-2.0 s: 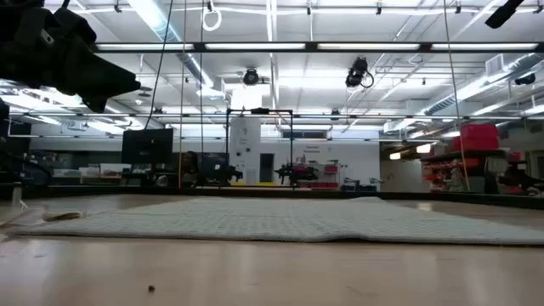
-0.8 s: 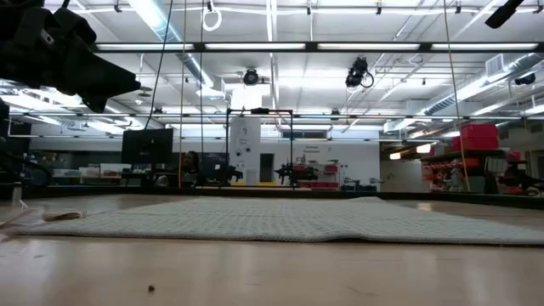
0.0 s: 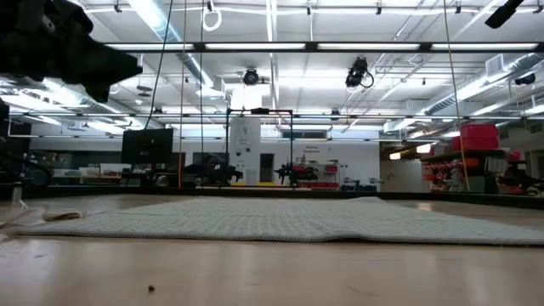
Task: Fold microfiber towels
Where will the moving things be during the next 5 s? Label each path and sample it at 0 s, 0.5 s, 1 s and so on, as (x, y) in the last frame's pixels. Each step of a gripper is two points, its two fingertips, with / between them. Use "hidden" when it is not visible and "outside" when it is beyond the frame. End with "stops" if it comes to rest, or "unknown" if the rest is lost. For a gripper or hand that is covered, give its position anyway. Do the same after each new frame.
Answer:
robot's left gripper: (143, 68)/(138, 60) (146, 46)/(144, 41) (143, 60)/(138, 53) (146, 74)/(144, 67) (148, 107)/(145, 97) (108, 120)/(91, 101) (32, 152)/outside (74, 203)/(8, 185) (73, 219)/(13, 201) (33, 234)/outside (36, 238)/outside
robot's right gripper: outside outside (454, 24)/(449, 32) (450, 29)/(449, 32) (460, 87)/(454, 94) (496, 119)/(457, 149) outside/(542, 183) outside outside outside outside

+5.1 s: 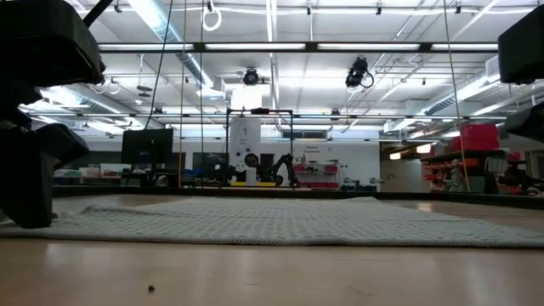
robot's left gripper: (42, 237)/outside (44, 238)/outside (46, 239)/outside (46, 238)/outside (46, 239)/outside (31, 240)/outside outside (10, 211)/outside (20, 233)/outside (20, 255)/outside (7, 260)/outside

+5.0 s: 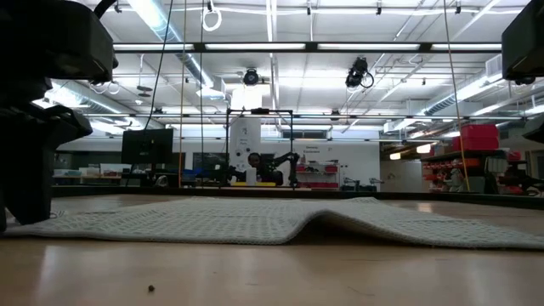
light gray microfiber towel: (282, 219) (283, 219) (283, 219) (283, 220) (283, 220) (281, 218) (280, 215) (277, 209) (273, 194) (269, 175) (275, 165)
robot's left gripper: (7, 260)/outside outside outside outside outside outside outside outside (19, 151)/(18, 151) (52, 134)/(51, 135) (115, 103)/(115, 104)
robot's right gripper: outside outside outside outside outside outside outside outside outside (522, 132)/(522, 132) (480, 124)/(480, 124)

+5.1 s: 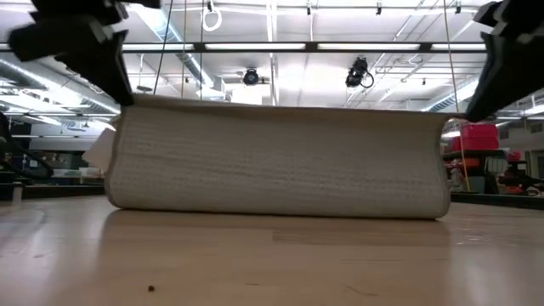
light gray microfiber towel: (277, 163) (272, 167) (273, 176) (279, 182) (279, 183) (278, 185) (274, 187) (276, 190) (276, 193) (275, 201) (275, 201)
robot's left gripper: (124, 104)/(123, 105) (139, 121)/(139, 121) (158, 145)/(158, 145) (179, 148)/(179, 149) (180, 155)/(180, 155) (172, 163)/(172, 163) (177, 164)/(177, 164) (185, 165)/(185, 165) (187, 166)/(189, 166) (178, 170)/(188, 171) (169, 160)/(179, 158)
robot's right gripper: (470, 121)/(470, 121) (426, 112)/(426, 112) (410, 137)/(410, 137) (416, 153)/(416, 153) (420, 156)/(420, 156) (410, 146)/(410, 146) (389, 159)/(389, 159) (392, 170)/(392, 170) (392, 173)/(393, 170) (392, 176)/(399, 166) (399, 142)/(408, 141)

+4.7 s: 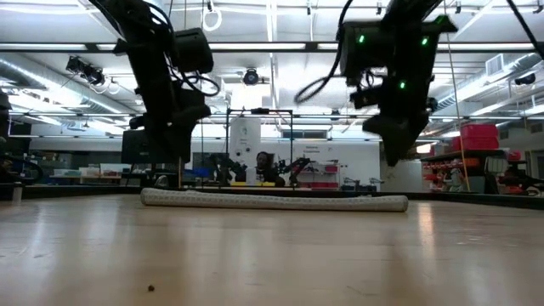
light gray microfiber towel: (275, 201) (275, 201) (275, 201) (276, 201) (278, 201) (279, 201) (280, 202) (280, 202) (274, 202) (248, 201) (246, 202)
robot's left gripper: (177, 161)/(188, 162) (166, 158)/(174, 154) (134, 183)/(134, 177) (138, 199)/(132, 196) (152, 200)/(146, 200) (156, 210)/(148, 211) (154, 210)/(146, 212) (157, 208)/(151, 212) (142, 212)/(138, 216) (129, 190)/(127, 190) (108, 194)/(104, 196)
robot's right gripper: (390, 164)/(398, 157) (418, 139)/(422, 140) (417, 143)/(411, 149) (408, 173)/(400, 173) (389, 186)/(384, 182) (402, 198)/(394, 192) (420, 218)/(410, 210) (412, 216)/(403, 207) stops

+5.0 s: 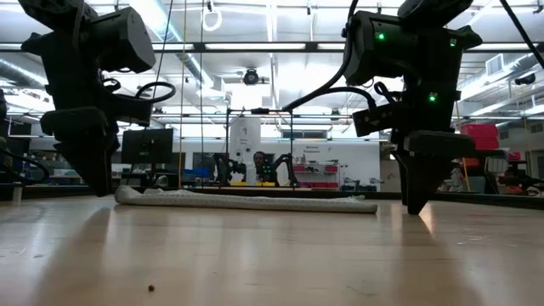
robot's left gripper: (108, 194)/(104, 196) (113, 192)/(108, 194) (119, 156)/(113, 152) (124, 169)/(109, 167) (135, 194)/(120, 200) (138, 200)/(124, 206) (138, 200)/(124, 206) (137, 201)/(124, 207) (135, 202)/(123, 207) (131, 203)/(123, 207) (126, 198)/(126, 198)
robot's right gripper: (409, 215)/(404, 206) (401, 214)/(398, 206) (356, 177)/(356, 178) (346, 156)/(347, 160) (356, 176)/(356, 177) (361, 196)/(361, 194) (360, 215)/(359, 211) (362, 214)/(361, 212) (363, 213)/(363, 213) (361, 213)/(362, 213) (375, 209)/(375, 209)

